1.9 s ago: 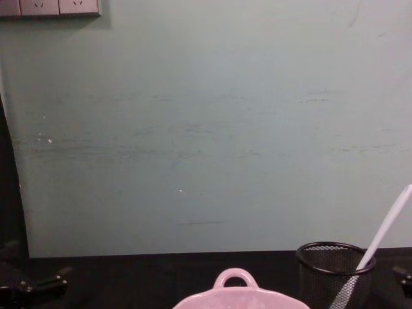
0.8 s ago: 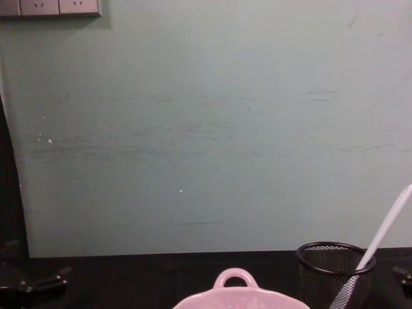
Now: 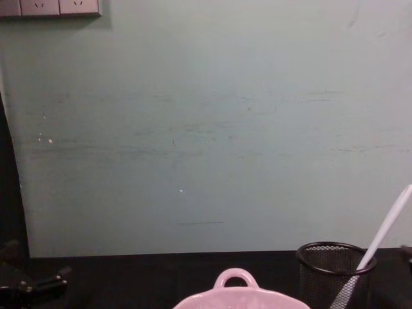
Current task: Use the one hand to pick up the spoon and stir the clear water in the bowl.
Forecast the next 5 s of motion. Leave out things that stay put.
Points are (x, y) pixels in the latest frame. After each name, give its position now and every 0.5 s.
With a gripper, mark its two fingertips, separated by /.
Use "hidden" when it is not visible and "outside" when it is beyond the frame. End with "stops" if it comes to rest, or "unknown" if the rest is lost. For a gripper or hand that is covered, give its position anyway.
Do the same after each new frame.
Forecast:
white spatula spoon: (369, 256) (369, 256) (369, 256) (369, 256) (369, 256) (369, 256) (369, 256) (369, 256) (369, 257) (367, 237) (371, 191)
robot's right gripper: (406, 251)/outside outside (391, 189)/outside (372, 191)/outside (366, 199)/outside (364, 202)/outside (364, 201)/outside (376, 206)/(402, 215) (387, 209)/(394, 212) (382, 190)/(390, 193) (386, 130)/(394, 131)

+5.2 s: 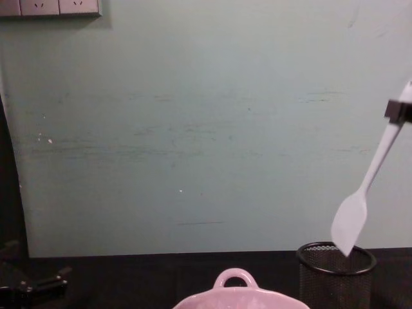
white spatula spoon: (375, 169) (363, 150) (318, 190) (274, 249) (250, 280) (218, 294) (215, 279) (246, 271) (234, 287) (222, 302) (229, 292)
robot's right gripper: (393, 105)/(400, 106) (379, 76)/(386, 76) (321, 122)/(327, 120) (271, 186)/(277, 182) (246, 212)/(252, 207) (212, 232)/(218, 227) (211, 217)/(218, 213) (258, 218)/(264, 213) (267, 234)/(274, 229) (235, 258)/(242, 252) (210, 231)/(218, 227)

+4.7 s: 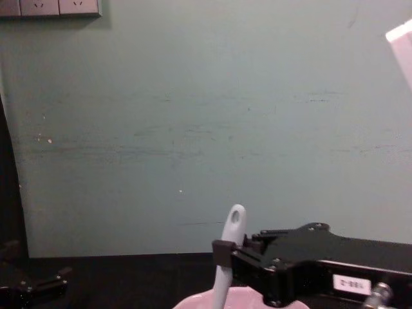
white spatula spoon: (218, 308) (237, 281) (254, 265) (258, 294) (221, 297) (241, 276) (260, 267) (257, 279) (234, 282) (223, 267) (243, 261)
robot's right gripper: (218, 249)/(226, 244) (218, 223)/(226, 219) (256, 209)/(263, 204) (253, 236)/(260, 231) (214, 241)/(222, 236) (218, 217)/(226, 214) (253, 205)/(260, 201) (250, 217)/(257, 213) (215, 220)/(223, 217) (213, 205)/(221, 202) (235, 194)/(243, 191)

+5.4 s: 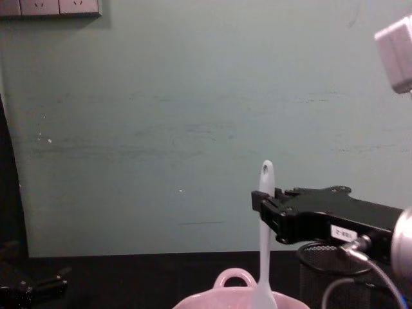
white spatula spoon: (265, 257) (254, 256) (244, 255) (233, 254) (248, 258) (263, 259) (279, 241) (324, 187) (359, 161) (366, 174) (357, 200)
robot's right gripper: (257, 198)/(265, 195) (246, 212)/(254, 209) (210, 214)/(219, 212) (228, 195)/(237, 193) (263, 197)/(271, 195) (257, 194)/(266, 192) (281, 174)/(290, 174) (339, 118)/(347, 121) (387, 94)/(395, 98) (385, 118)/(392, 122) (374, 144)/(381, 147)

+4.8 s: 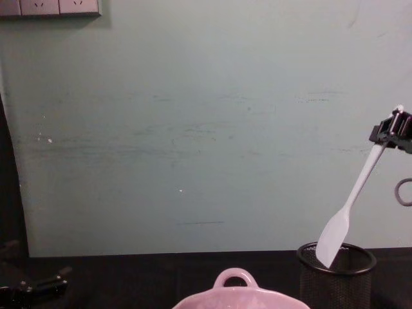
white spatula spoon: (360, 187) (353, 219) (353, 245) (355, 252) (357, 257) stops
robot's right gripper: (377, 133)/(384, 137) (371, 166)/(378, 169) (372, 192)/(379, 196) (372, 204)/(379, 208) (374, 206)/(381, 210) (366, 203)/(385, 213) (355, 197)/(395, 218) (358, 194)/(407, 215) (388, 194)/outside outside outside

